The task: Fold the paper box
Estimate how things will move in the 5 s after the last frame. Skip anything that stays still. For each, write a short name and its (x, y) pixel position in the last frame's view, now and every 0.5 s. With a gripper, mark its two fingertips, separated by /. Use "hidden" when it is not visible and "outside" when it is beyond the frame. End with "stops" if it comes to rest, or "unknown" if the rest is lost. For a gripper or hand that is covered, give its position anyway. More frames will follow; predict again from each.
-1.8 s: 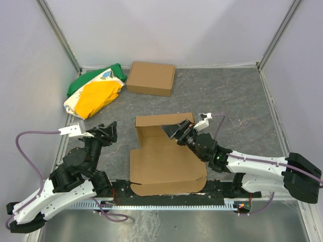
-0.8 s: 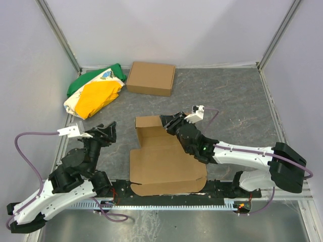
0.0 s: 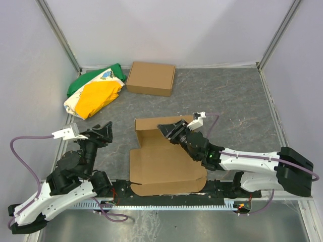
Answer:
open brown cardboard box: (167, 155) (167, 155) (167, 155) (167, 155) (167, 155) (179, 140) (201, 113) (198, 98) (192, 112) (187, 131) (187, 131)
robot's left gripper: (99, 124)/(111, 121) (100, 124)/(112, 121) (100, 124)/(113, 121) (101, 124)/(113, 121) (100, 124)/(113, 121) (100, 124)/(113, 121) (100, 124)/(113, 121) (98, 126)/(111, 122) (98, 126)/(111, 123) (100, 126)/(115, 123) (117, 116)/(131, 115)
robot's right gripper: (159, 124)/(163, 127) (162, 125)/(166, 128) (163, 129)/(167, 132) (162, 127)/(169, 132) (161, 122)/(165, 125) (160, 118)/(160, 118) (153, 103)/(153, 103) (170, 131)/(170, 131) (179, 157)/(179, 157) (181, 169)/(182, 161) (179, 156)/(184, 145)

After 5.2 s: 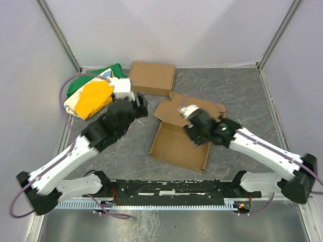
open brown cardboard box: (187, 131) (187, 131) (187, 131) (187, 131) (187, 131) (187, 130) (185, 129) (182, 128) (182, 127) (178, 132) (176, 138)
robot's left gripper: (129, 102)/(145, 102) (133, 97)/(144, 93) (142, 108)/(151, 105) (148, 109)/(156, 107) (154, 111)/(161, 109) (164, 109)/(164, 109) (156, 109)/(156, 109) (148, 121)/(151, 121) (135, 114)/(149, 115) (150, 96)/(165, 105) (163, 92)/(175, 110)
robot's right gripper: (191, 142)/(200, 136) (219, 118)/(224, 124) (218, 122)/(227, 131) (213, 124)/(220, 129) (213, 122)/(215, 123) (215, 123)/(215, 123) (213, 116)/(213, 116) (208, 119)/(208, 119) (211, 120)/(211, 120) (203, 123)/(203, 123) (199, 127)/(199, 127)

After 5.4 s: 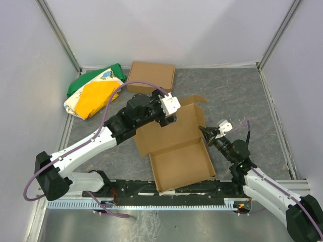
open brown cardboard box: (175, 142) (175, 144) (179, 139) (181, 131) (172, 129) (163, 127) (164, 128) (166, 131) stops
robot's left gripper: (166, 95)/(175, 113) (171, 109)/(171, 109) (175, 105)/(175, 105) (174, 95)/(174, 95) (176, 100)/(176, 100) (163, 97)/(163, 97) (166, 99)/(166, 99) (170, 100)/(170, 100) (171, 104)/(171, 104) stops
robot's right gripper: (199, 127)/(199, 127) (198, 127)/(200, 126) (195, 126)/(208, 121) (202, 133)/(218, 131) (203, 137)/(215, 137) (203, 129)/(208, 129) (195, 119)/(202, 117) (196, 117)/(196, 117) (190, 120)/(192, 120) (181, 122)/(190, 121) (177, 117)/(186, 117)

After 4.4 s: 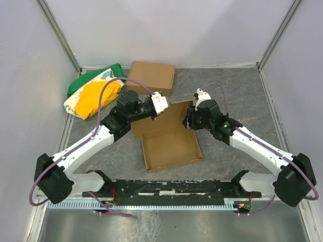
robot's left gripper: (172, 104)/(172, 104) (170, 104)/(170, 104) (173, 105)/(173, 105) (172, 105)/(173, 109) (144, 93)/(151, 98) (126, 97)/(138, 95) (120, 110)/(129, 105) (126, 111)/(134, 107) (127, 111)/(135, 107) (130, 116)/(138, 113) (140, 111)/(148, 109)
robot's right gripper: (182, 122)/(190, 121) (177, 117)/(186, 117) (183, 125)/(197, 122) (205, 142)/(220, 140) (203, 140)/(219, 139) (196, 127)/(213, 126) (195, 134)/(208, 134) (189, 104)/(201, 105) (188, 106)/(199, 107) (188, 108)/(199, 108) (186, 110)/(196, 110)

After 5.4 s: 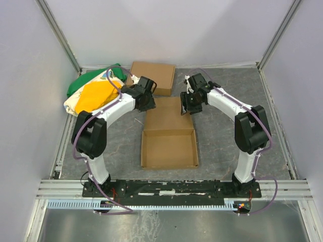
robot's left gripper: (145, 110)/(153, 108) (149, 112)/(157, 111) (151, 114)/(159, 113) (152, 114)/(159, 113) (143, 109)/(153, 108) (132, 103)/(142, 102) (120, 96)/(130, 93) (119, 99)/(129, 96) (118, 101)/(128, 98) (118, 105)/(128, 102) (119, 108)/(128, 106)
robot's right gripper: (182, 114)/(191, 113) (181, 115)/(190, 114) (180, 116)/(189, 115) (180, 116)/(189, 115) (185, 111)/(195, 109) (190, 105)/(199, 104) (195, 97)/(202, 98) (193, 97)/(198, 98) (192, 98)/(201, 101) (191, 101)/(193, 101) (193, 98)/(194, 98)

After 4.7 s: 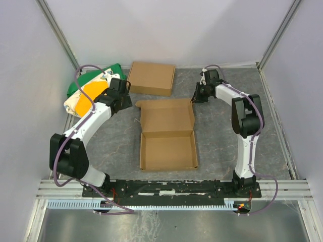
open brown cardboard box: (168, 135) (166, 132) (165, 131) (161, 137) (166, 139) (169, 130) (172, 128) (175, 129) (171, 133) (170, 137) (171, 141)
robot's left gripper: (118, 106)/(128, 103) (118, 109)/(127, 106) (116, 109)/(124, 106) (120, 102)/(128, 99) (112, 106)/(120, 104) (113, 107)/(120, 105) (118, 98)/(126, 97) (123, 102)/(130, 101) (129, 117)/(135, 117) (137, 128)/(142, 128) (138, 134)/(142, 134)
robot's right gripper: (192, 101)/(192, 101) (194, 97)/(195, 97) (202, 93)/(202, 93) (196, 103)/(196, 103) (204, 115)/(205, 114) (202, 98)/(202, 98) (200, 87)/(200, 86) (208, 104)/(208, 104) (206, 110)/(207, 109) (206, 116)/(207, 116) (205, 122)/(206, 121)

